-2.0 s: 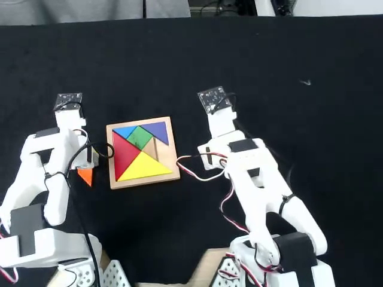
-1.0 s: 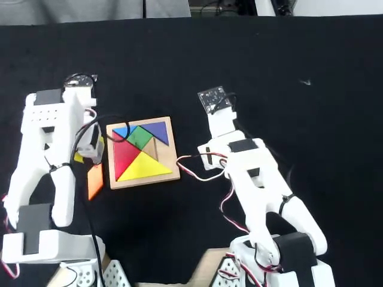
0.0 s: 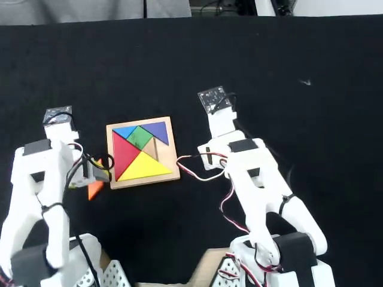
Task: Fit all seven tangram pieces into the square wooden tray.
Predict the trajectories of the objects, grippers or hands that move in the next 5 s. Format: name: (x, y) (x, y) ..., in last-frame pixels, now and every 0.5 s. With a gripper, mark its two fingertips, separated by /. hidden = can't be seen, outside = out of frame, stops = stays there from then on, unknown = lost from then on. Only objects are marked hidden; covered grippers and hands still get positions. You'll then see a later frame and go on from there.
orange parallelogram piece: (96, 180) (96, 180) (96, 181) (92, 178) (87, 175) (116, 161) (148, 152) (180, 143) (186, 141) (184, 142) (183, 143)
left gripper: (84, 182)/(105, 178) (86, 182)/(106, 178) (87, 182)/(105, 179) (84, 179)/(100, 175) (80, 175)/(95, 171) (108, 158)/(123, 158) (134, 147)/(151, 145) (159, 135)/(179, 132) (75, 155)/(95, 147) (69, 181)/(85, 173) (69, 185)/(84, 177)
right gripper: (223, 158)/(235, 154) (223, 158)/(235, 154) (223, 158)/(235, 154) (223, 158)/(235, 154) (223, 158)/(235, 154) (227, 157)/(239, 153) (239, 154)/(252, 152) (250, 151)/(264, 150) (204, 135)/(220, 133) (180, 138)/(195, 137) (177, 140)/(189, 138)

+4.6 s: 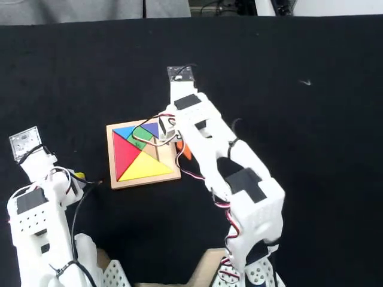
orange parallelogram piece: (184, 142) (182, 143) (186, 142) (177, 141) (170, 151) (169, 153) (169, 152) (169, 153) (167, 154) stops
right gripper: (177, 139)/(192, 138) (177, 140)/(189, 138) (182, 138)/(190, 137) (173, 138)/(181, 137) (166, 148)/(174, 146) (165, 150)/(173, 148) (165, 149)/(174, 148) (164, 150)/(173, 147) (161, 151)/(172, 148) stops

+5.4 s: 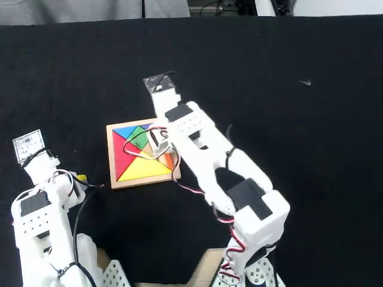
square wooden tangram tray: (144, 152) (144, 152) (144, 152) (141, 153) (141, 153) (141, 153) (141, 153) (141, 153) (142, 153) (149, 152) (153, 152)
left gripper: (70, 186)/(85, 178) (70, 186)/(85, 178) (70, 186)/(85, 178) (70, 186)/(85, 178) (70, 186)/(85, 178) (71, 186)/(86, 178) (71, 182)/(84, 175) (81, 172)/(89, 169) (97, 165)/(101, 164) (109, 160)/(113, 159) (111, 149)/(115, 149)
right gripper: (162, 149)/(171, 145) (162, 148)/(171, 144) (161, 150)/(168, 146) (156, 153)/(162, 150) (152, 159)/(157, 156) (150, 163)/(154, 160) (170, 143)/(175, 141) (211, 129)/(216, 128) (227, 133)/(232, 132) stops

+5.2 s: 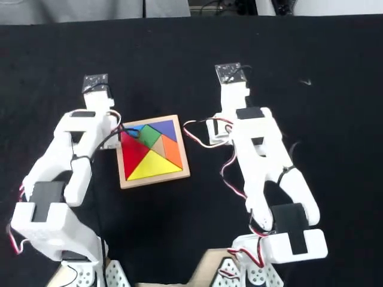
orange parallelogram piece: (172, 152) (177, 153) (180, 154) stops
left gripper: (110, 143)/(114, 143) (105, 117)/(110, 116) (92, 84)/(97, 83) (53, 47)/(61, 47) (51, 88)/(58, 88) (48, 129)/(54, 129) (65, 136)/(70, 136) (87, 153)/(91, 153) (94, 162)/(99, 162) (98, 178)/(102, 177) (101, 188)/(105, 188)
right gripper: (227, 134)/(232, 133) (238, 124)/(242, 123) (251, 108)/(256, 107) (269, 78)/(275, 78) (270, 106)/(275, 105) (270, 133)/(275, 133) (267, 131)/(271, 131) (257, 129)/(261, 129) (248, 137)/(252, 136) (247, 159)/(252, 158) (248, 174)/(252, 174)

